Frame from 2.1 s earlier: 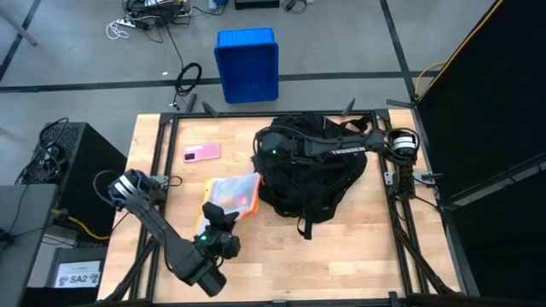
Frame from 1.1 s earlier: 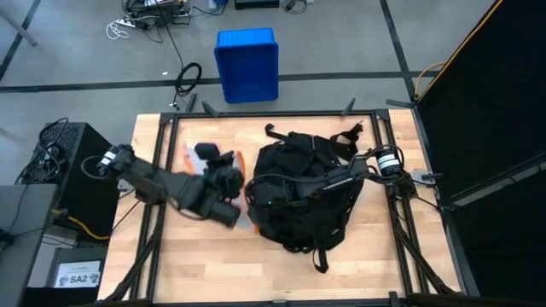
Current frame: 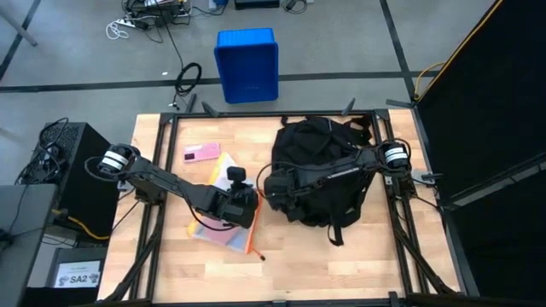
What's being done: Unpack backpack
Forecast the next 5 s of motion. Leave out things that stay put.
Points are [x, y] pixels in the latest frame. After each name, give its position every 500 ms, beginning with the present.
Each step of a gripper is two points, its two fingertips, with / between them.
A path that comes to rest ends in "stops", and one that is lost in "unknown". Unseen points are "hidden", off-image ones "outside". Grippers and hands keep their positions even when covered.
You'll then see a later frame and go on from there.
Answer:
clear zip pouch with orange and yellow edges: [229, 205] [231, 205] [232, 205] [233, 205] [233, 205] [232, 205] [232, 206] [232, 205] [230, 203] [230, 198] [231, 193]
robot's left gripper: [253, 185]/[253, 186] [254, 182]/[254, 192] [243, 224]/[243, 234] [244, 229]/[245, 239] [247, 241]/[247, 251] [244, 246]/[244, 256] [241, 247]/[241, 256] [242, 246]/[241, 255] [241, 248]/[241, 257] [233, 239]/[234, 249] [237, 226]/[239, 234]
robot's right gripper: [280, 200]/[280, 200] [271, 194]/[271, 194] [268, 232]/[268, 232] [263, 252]/[261, 242] [252, 262]/[251, 249] [249, 254]/[249, 249] [247, 253]/[247, 253] [241, 245]/[241, 245] [239, 234]/[239, 234] [235, 226]/[235, 226] [234, 226]/[234, 226]

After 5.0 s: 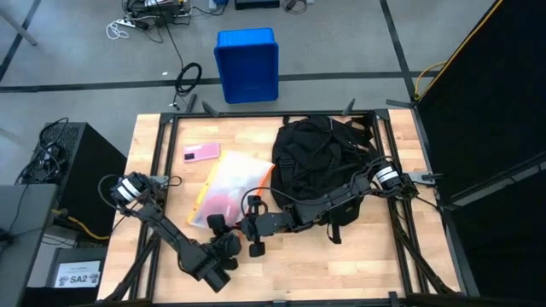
clear zip pouch with orange and yellow edges: [231, 193] [232, 192] [232, 198] [232, 210] [232, 214] [233, 211] [236, 210] [236, 209] [236, 209] [236, 210] [242, 216]
robot's left gripper: [237, 226]/[239, 234] [244, 224]/[246, 229] [240, 231]/[240, 231] [226, 250]/[226, 250] [224, 248]/[224, 248] [225, 244]/[225, 244] [230, 241]/[230, 241] [234, 237]/[234, 237] [235, 236]/[235, 236] [232, 237]/[232, 237] [218, 255]/[218, 255]
robot's right gripper: [234, 226]/[234, 226] [235, 229]/[235, 229] [265, 203]/[265, 203] [294, 176]/[294, 176] [302, 193]/[302, 193] [279, 244]/[279, 239] [268, 234]/[269, 223] [260, 237]/[262, 225] [254, 226]/[257, 217] [259, 222]/[259, 222] [292, 208]/[292, 208]

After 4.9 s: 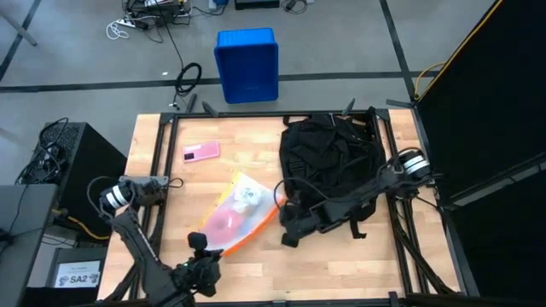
clear zip pouch with orange and yellow edges: [237, 216] [264, 219] [263, 218] [262, 215] [259, 210] [254, 208] [249, 210] stops
robot's left gripper: [221, 252]/[221, 252] [229, 253]/[229, 253] [274, 263]/[274, 268] [290, 250]/[288, 266] [282, 227]/[283, 243] [274, 229]/[274, 230] [239, 243]/[239, 243] [220, 245]/[220, 245] [258, 261]/[258, 262] [270, 260]/[270, 271] [249, 261]/[249, 269]
robot's right gripper: [281, 214]/[281, 214] [303, 201]/[303, 201] [294, 207]/[294, 207] [293, 207]/[293, 207] [292, 208]/[292, 208] [291, 211]/[291, 211] [297, 210]/[297, 210] [287, 213]/[287, 213] [281, 213]/[281, 213] stops

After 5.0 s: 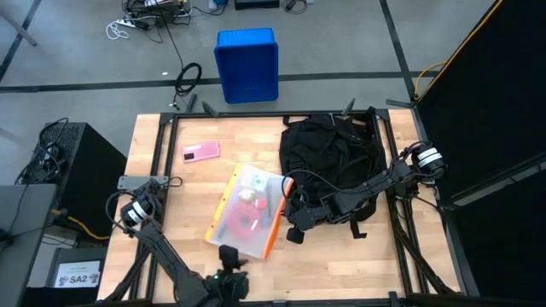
clear zip pouch with orange and yellow edges: [250, 211] [250, 211] [250, 211] [250, 211] [249, 217] [244, 217] [246, 218] [260, 219] stops
robot's left gripper: [249, 261]/[249, 269] [260, 266]/[259, 274] [268, 246]/[267, 263] [269, 246]/[269, 253] [264, 257]/[264, 257] [232, 260]/[232, 260] [225, 259]/[225, 259] [219, 258]/[219, 258] [232, 266]/[232, 267] [243, 263]/[245, 273] [249, 259]/[250, 264]
robot's right gripper: [281, 213]/[281, 213] [281, 213]/[281, 213] [281, 213]/[281, 213] [281, 213]/[281, 212] [286, 212]/[286, 212] [287, 213]/[287, 213] [288, 236]/[288, 236] [303, 226]/[303, 226] [296, 227]/[296, 227] [293, 227]/[293, 227] [292, 231]/[292, 230]

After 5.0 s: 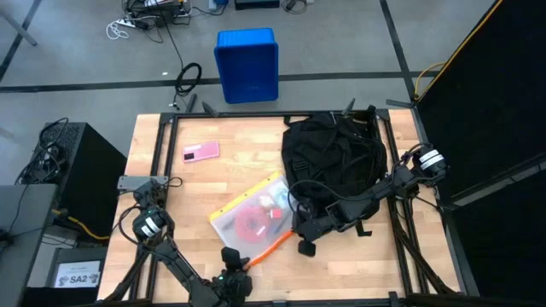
robot's left gripper: [249, 259]/[250, 264] [247, 259]/[247, 259] [250, 258]/[250, 258] [249, 254]/[249, 254] [250, 250]/[250, 250] [247, 250]/[247, 250] [234, 254]/[234, 254] [235, 251]/[235, 251] [242, 245]/[242, 245] [246, 243]/[246, 243] [246, 243]/[246, 243]
robot's right gripper: [292, 231]/[292, 230] [297, 250]/[297, 243] [296, 251]/[296, 241] [293, 249]/[292, 242] [290, 240]/[289, 231] [288, 227]/[288, 226] [301, 222]/[301, 222] [294, 227]/[294, 225] [292, 256]/[291, 245] [288, 251]/[288, 242] [288, 244]/[288, 243]

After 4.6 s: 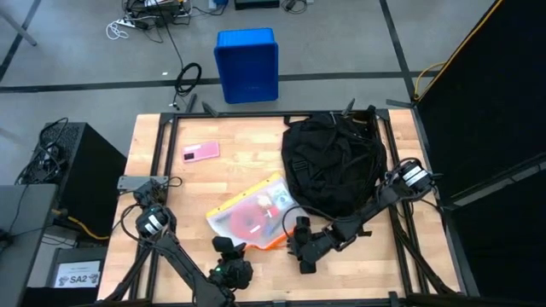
robot's left gripper: [246, 243]/[246, 243] [245, 243]/[245, 243] [231, 255]/[231, 255] [248, 250]/[248, 250] [262, 238]/[262, 238] [264, 229]/[264, 229] [265, 227]/[265, 227] [258, 234]/[258, 234] [246, 242]/[246, 242] [254, 234]/[254, 234] [256, 232]/[256, 232]
robot's right gripper: [288, 250]/[287, 241] [290, 243]/[290, 242] [320, 226]/[320, 226] [290, 245]/[290, 244] [288, 245]/[287, 236] [288, 240]/[289, 230] [286, 230]/[287, 225] [293, 231]/[293, 230] [303, 226]/[303, 226] [292, 251]/[292, 247] [282, 247]/[282, 238]

